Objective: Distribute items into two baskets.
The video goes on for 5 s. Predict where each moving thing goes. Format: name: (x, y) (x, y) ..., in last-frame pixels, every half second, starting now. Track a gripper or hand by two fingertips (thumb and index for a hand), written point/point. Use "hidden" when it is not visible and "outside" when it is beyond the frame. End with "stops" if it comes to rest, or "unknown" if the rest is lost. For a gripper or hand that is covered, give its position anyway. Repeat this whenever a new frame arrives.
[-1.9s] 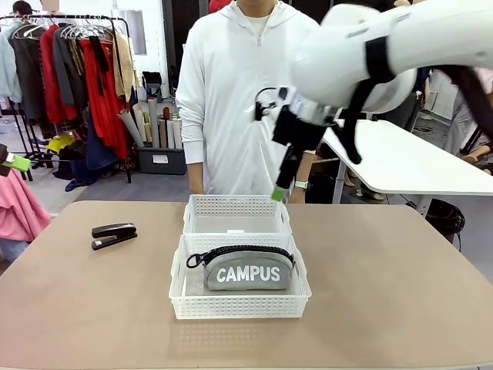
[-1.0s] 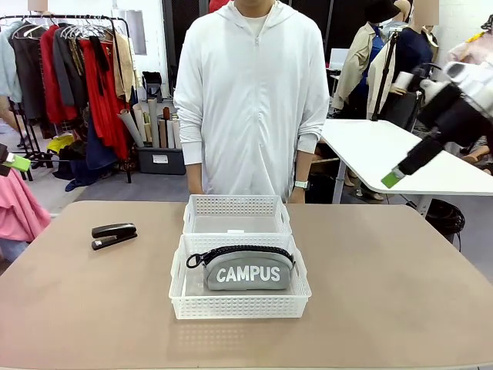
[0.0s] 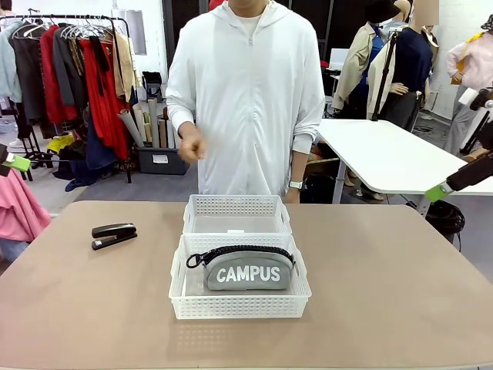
hand on the left: (202, 156)/(192, 158) (185, 170)/(166, 177) (169, 183)/(140, 196) (163, 188)/(129, 203) (163, 188)/(129, 203) (164, 188)/(130, 203) (166, 188)/(133, 203) stops
robot's left gripper: (28, 166)/(10, 171) (28, 166)/(10, 171) (28, 166)/(10, 171) (28, 166)/(10, 171) (28, 166)/(10, 171) (28, 166)/(10, 170) (30, 167)/(13, 171) (63, 168)/(43, 168) (88, 178)/(69, 173) (98, 182)/(81, 173) (97, 197)/(85, 186)
robot's right gripper: (441, 192)/(429, 197) (442, 190)/(430, 194) (442, 190)/(430, 194) (442, 191)/(430, 194) (443, 185)/(431, 186) (436, 177)/(426, 173) stops

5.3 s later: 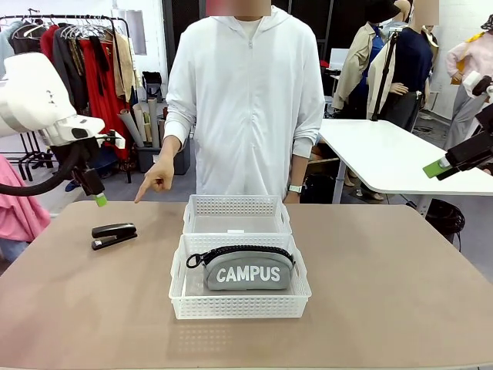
black stapler: (114, 236) (114, 236) (114, 236) (114, 236) (114, 236) (114, 237) (115, 237) (116, 237) (111, 224) (100, 197) (91, 183)
hand on the left: (168, 188)/(136, 203) (167, 188)/(136, 203) (166, 188)/(136, 202) (166, 187)/(136, 202) (166, 187)/(136, 202) (167, 187)/(139, 201) (186, 187)/(169, 198) (196, 202)/(189, 212) (197, 215)/(192, 226) stops
robot's left gripper: (103, 204)/(93, 194) (107, 218)/(98, 207) (108, 230)/(101, 218) (114, 237)/(108, 224) (122, 240)/(116, 226) (120, 243)/(117, 232) (121, 240)/(119, 235) (121, 240)/(119, 235) (120, 237)/(119, 232) (106, 201)/(105, 196) (94, 185)/(92, 178)

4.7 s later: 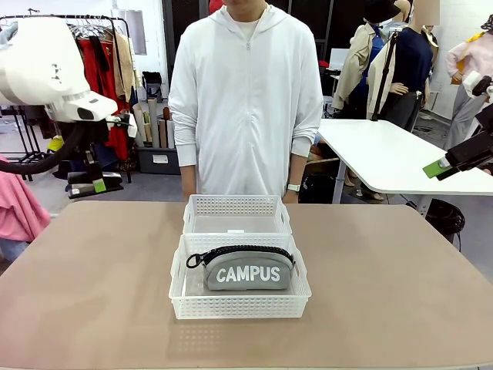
black stapler: (95, 184) (88, 182) (88, 182) (88, 182) (88, 182) (94, 181) (129, 178) (167, 180) (197, 180) (214, 187) (222, 197)
hand on the left: (198, 218)/(193, 229) (199, 218)/(193, 229) (211, 204)/(204, 216) (240, 165)/(227, 184) (246, 160)/(234, 181) (245, 164)/(234, 186) (243, 164)/(232, 187) (246, 164)/(236, 187) (254, 165)/(242, 188) stops
robot's left gripper: (103, 191)/(101, 185) (92, 186)/(90, 179) (95, 188)/(93, 181) (95, 187)/(93, 181) (95, 187)/(93, 181) (98, 188)/(96, 182) (135, 181)/(133, 175) (174, 185)/(172, 179) (205, 184)/(204, 179) (225, 193)/(223, 188) (230, 202)/(229, 196)

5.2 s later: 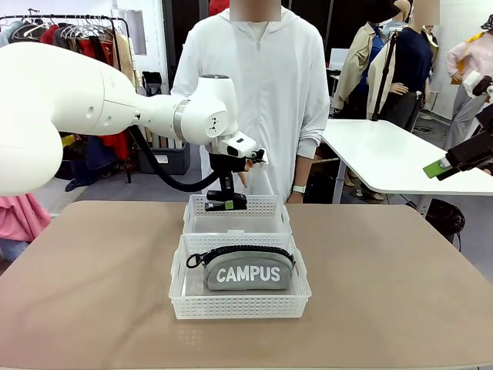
black stapler: (226, 201) (226, 211) (226, 222) stops
hand on the left: (253, 166)/(246, 187) (212, 207)/(204, 219) (206, 216)/(200, 227) stops
robot's left gripper: (230, 206)/(229, 200) (230, 217)/(230, 210) (229, 227)/(229, 221) (229, 228)/(229, 219) (228, 221)/(228, 204) (229, 210)/(226, 194) (230, 212)/(227, 196) (230, 212)/(227, 196) (230, 212)/(227, 196) (224, 197)/(218, 182) (198, 160)/(186, 146)

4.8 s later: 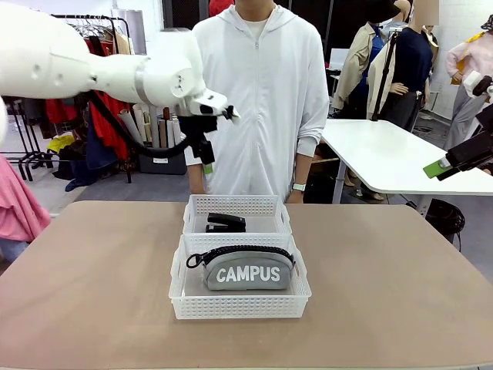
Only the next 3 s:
robot's left gripper: (210, 172)/(200, 158) (173, 146)/(156, 135) (125, 151)/(105, 146) (93, 147)/(80, 151) (77, 158)/(66, 162) stops

